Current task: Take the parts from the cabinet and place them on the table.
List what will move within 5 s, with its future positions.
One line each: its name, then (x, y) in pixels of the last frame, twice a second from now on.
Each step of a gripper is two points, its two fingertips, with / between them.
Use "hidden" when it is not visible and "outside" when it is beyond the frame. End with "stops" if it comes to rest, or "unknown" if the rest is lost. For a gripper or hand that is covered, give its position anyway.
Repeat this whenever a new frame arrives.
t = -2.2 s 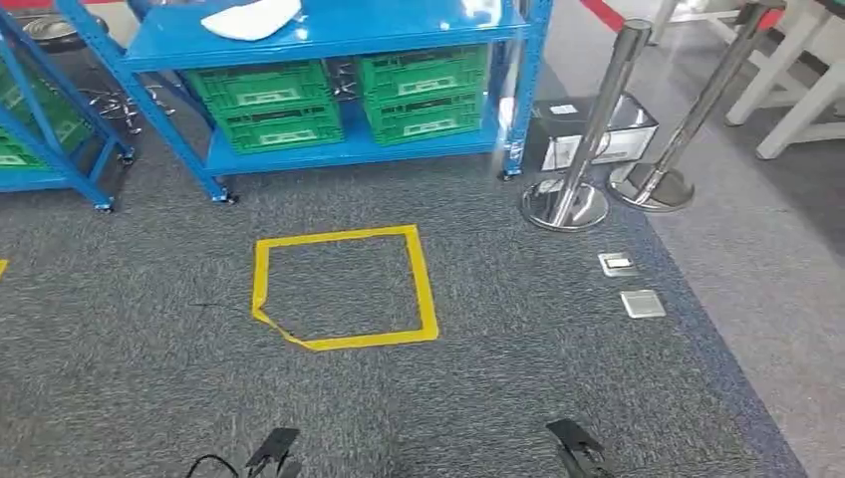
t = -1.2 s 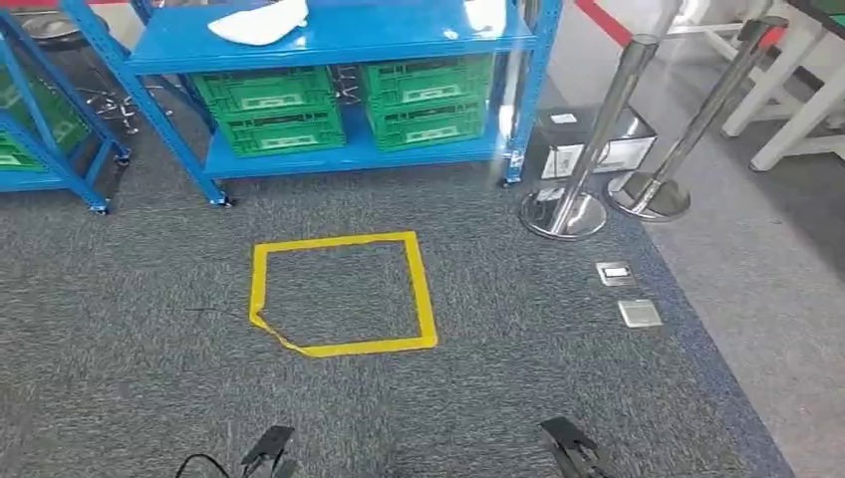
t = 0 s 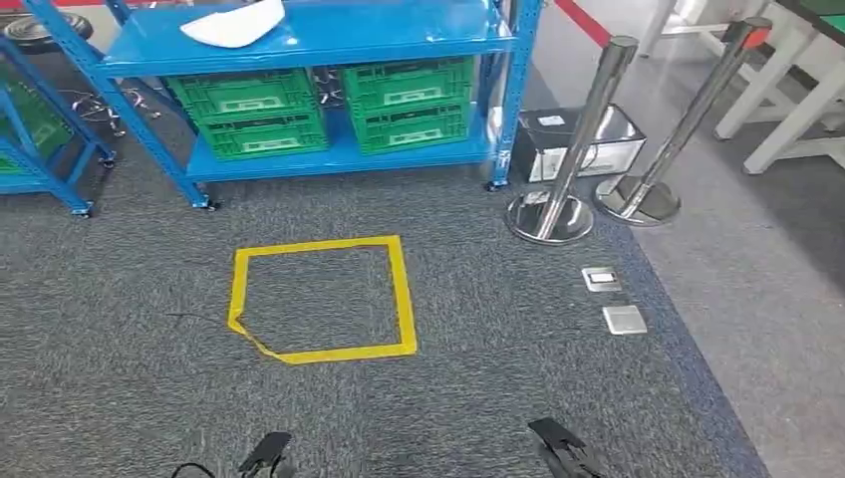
right gripper: (540, 421)/(549, 449) (545, 417)/(554, 445) (543, 421)/(552, 448) (551, 419)/(559, 447) (545, 419)/(554, 446) (558, 406)/(566, 434) (548, 399)/(556, 427) (556, 403)/(562, 431) (556, 399)/(562, 427) (563, 400)/(570, 427) (569, 402)/(576, 430)

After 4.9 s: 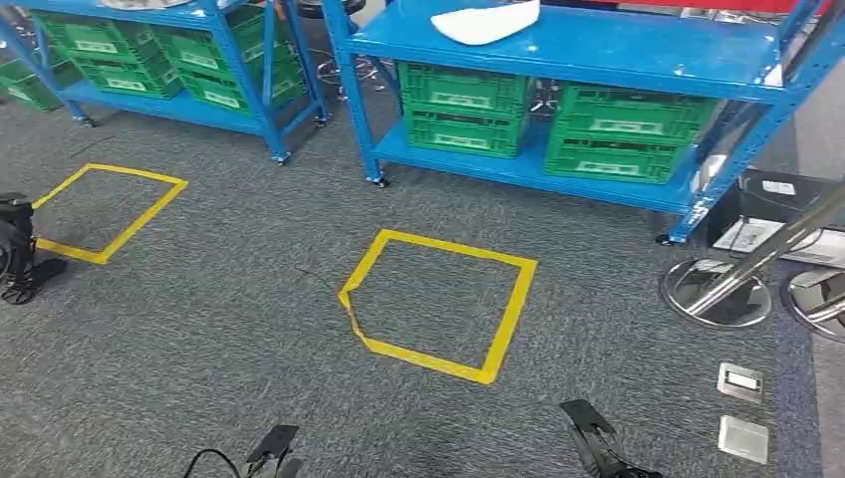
right gripper: (572, 403)/(578, 430) (558, 399)/(565, 427) (558, 400)/(565, 428) (554, 402)/(562, 430) (553, 399)/(561, 427) (552, 401)/(560, 429) (558, 398)/(566, 426) (568, 400)/(574, 427) (567, 400)/(572, 427) stops

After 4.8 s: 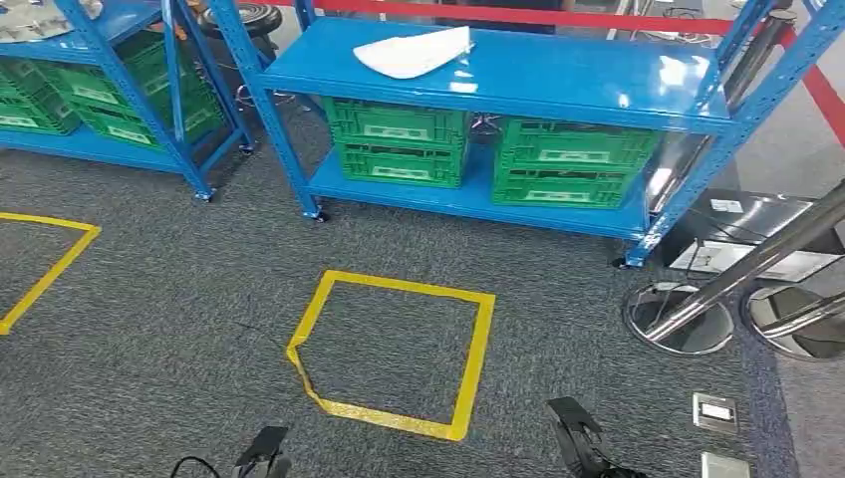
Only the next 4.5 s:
right gripper: (560, 399)/(565, 427) (563, 398)/(568, 426) (565, 397)/(571, 425) (567, 397)/(573, 425) (569, 398)/(574, 426) (570, 399)/(575, 426) (570, 399)/(576, 427) (568, 401)/(573, 429) (562, 411)/(568, 438) (557, 419)/(565, 446)

